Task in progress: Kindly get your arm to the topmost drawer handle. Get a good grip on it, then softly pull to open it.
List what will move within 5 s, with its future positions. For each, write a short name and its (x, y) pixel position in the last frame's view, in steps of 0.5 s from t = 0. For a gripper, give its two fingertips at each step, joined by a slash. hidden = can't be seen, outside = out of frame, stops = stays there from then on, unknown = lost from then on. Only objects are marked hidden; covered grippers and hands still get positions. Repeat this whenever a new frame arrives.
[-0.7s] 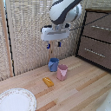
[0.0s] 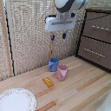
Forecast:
gripper: (63, 38)/(54, 40) (68, 36)/(59, 39) (72, 35)/(63, 40) (75, 32)/(67, 39) (78, 30)/(70, 38) (82, 28)/(75, 37) (86, 27)/(81, 37) (94, 26)/(89, 36) (102, 25)/(97, 35) (107, 23)/(103, 33) (104, 25)/(100, 35)

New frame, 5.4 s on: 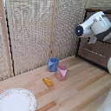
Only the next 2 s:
brown fabric drawer with metal handle: (100, 27) (97, 29) (95, 31) (93, 33) (92, 34)
gripper: (104, 27)/(101, 32) (99, 28)/(98, 30) (94, 30)/(93, 32) (89, 33)/(89, 35) (89, 32)/(88, 37)

